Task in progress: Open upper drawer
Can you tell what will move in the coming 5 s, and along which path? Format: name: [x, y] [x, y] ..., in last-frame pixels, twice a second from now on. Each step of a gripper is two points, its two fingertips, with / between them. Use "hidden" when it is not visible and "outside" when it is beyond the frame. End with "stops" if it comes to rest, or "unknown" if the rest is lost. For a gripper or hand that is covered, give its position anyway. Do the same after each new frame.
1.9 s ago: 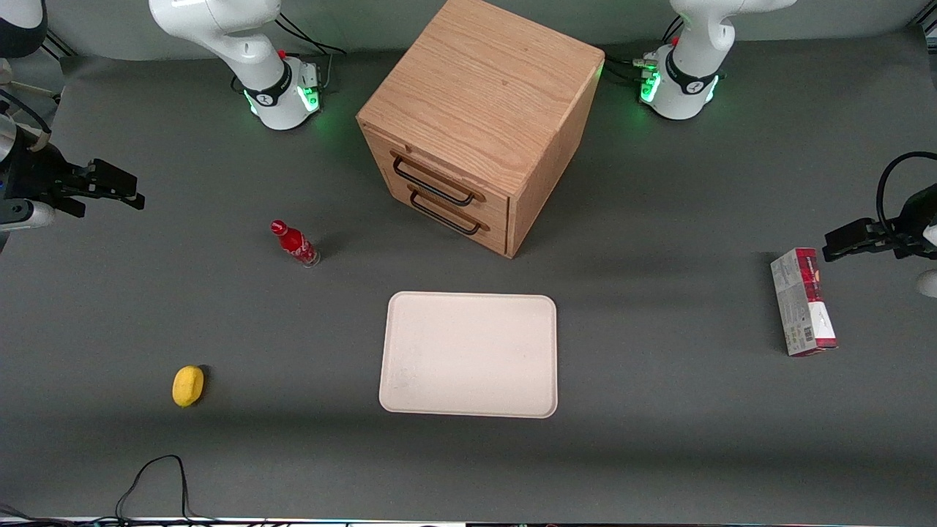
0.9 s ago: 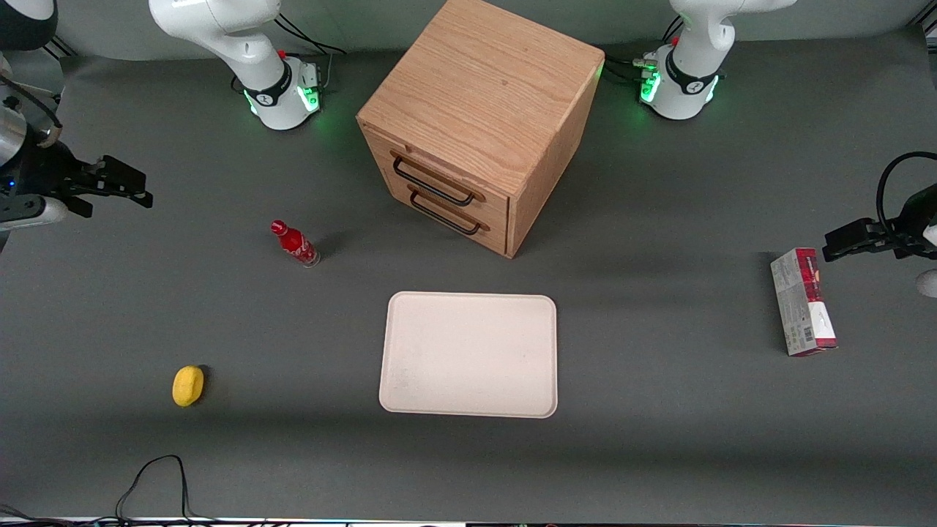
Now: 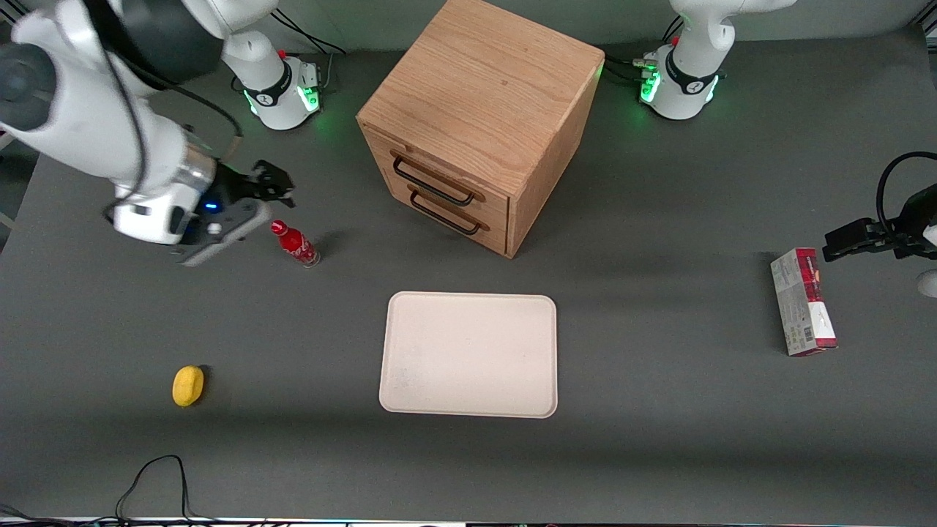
wooden upper drawer with black handle: [471, 120] [471, 120] [471, 120] [471, 120] [471, 120] [471, 121] [469, 125] [461, 138] [454, 149] [440, 169] [430, 183]
gripper: [243, 234]/[290, 205] [334, 242]/[370, 206] [385, 226]/[412, 186] [398, 226]/[424, 186] [411, 223]/[435, 184] [415, 223]/[439, 184] [410, 231]/[434, 193] [397, 244]/[423, 208] [388, 254]/[415, 218] [375, 276]/[404, 241] [358, 290]/[389, 255]

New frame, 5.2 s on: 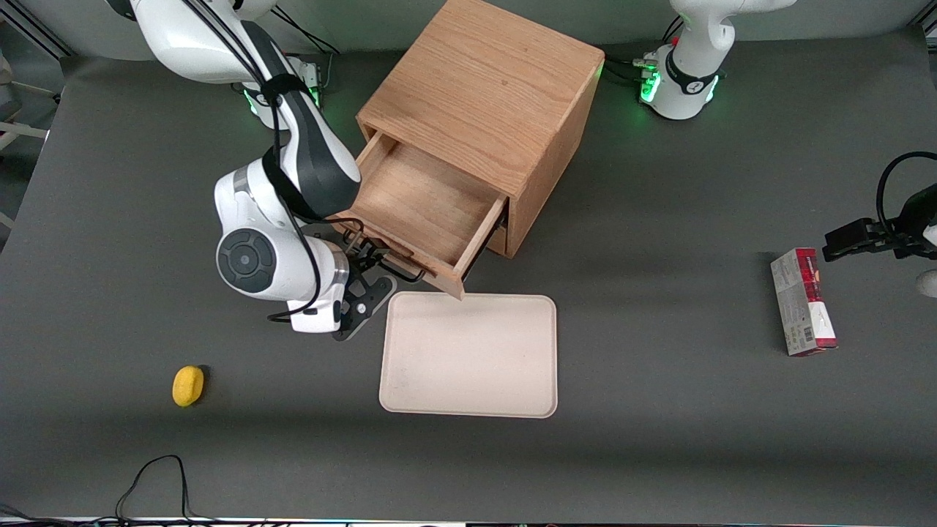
wooden upper drawer with black handle: [426, 189] [418, 200] [412, 210] [407, 218] [402, 225] stops
gripper: [352, 294]/[383, 260] [345, 307]/[377, 273] [336, 321]/[369, 289] [327, 332]/[360, 299] [323, 336]/[357, 303] [318, 341]/[353, 309] [315, 343]/[350, 311] [316, 343]/[350, 310] [301, 341]/[337, 306] [271, 313]/[311, 274] [189, 275]/[234, 244]

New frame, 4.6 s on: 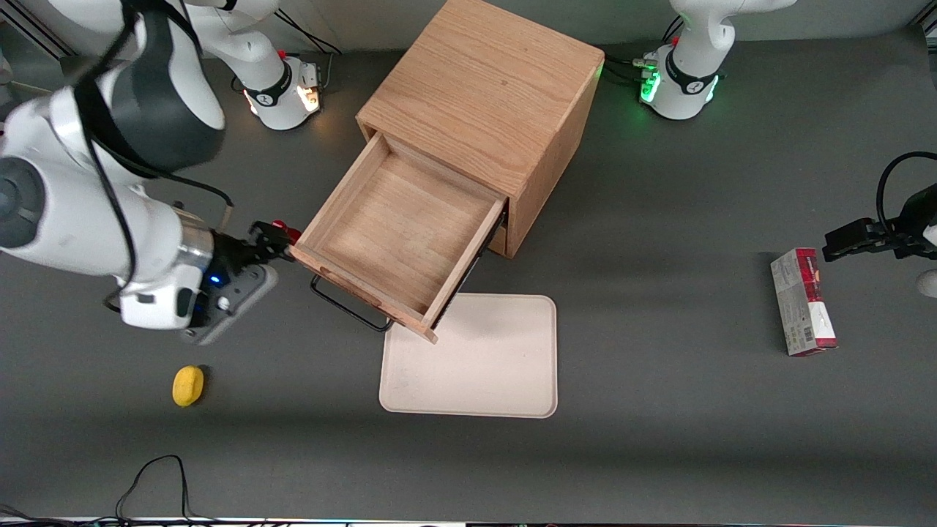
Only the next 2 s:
gripper: [250, 298]/[292, 260] [165, 265]/[211, 238] [119, 224]/[168, 202] [126, 233]/[177, 216] [119, 225]/[172, 212]

